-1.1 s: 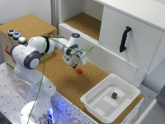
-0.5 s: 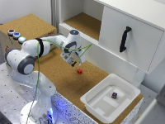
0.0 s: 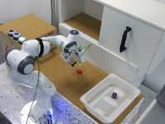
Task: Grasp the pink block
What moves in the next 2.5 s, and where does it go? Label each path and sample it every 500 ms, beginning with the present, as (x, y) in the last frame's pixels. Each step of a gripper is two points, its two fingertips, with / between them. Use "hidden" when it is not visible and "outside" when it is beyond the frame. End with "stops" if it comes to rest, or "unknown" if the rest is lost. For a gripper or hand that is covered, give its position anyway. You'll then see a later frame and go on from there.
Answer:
gripper: (80, 62)/(74, 57) (80, 63)/(75, 58) (80, 68)/(74, 62) (81, 68)/(76, 63) (83, 70)/(77, 65) (82, 70)/(78, 66)

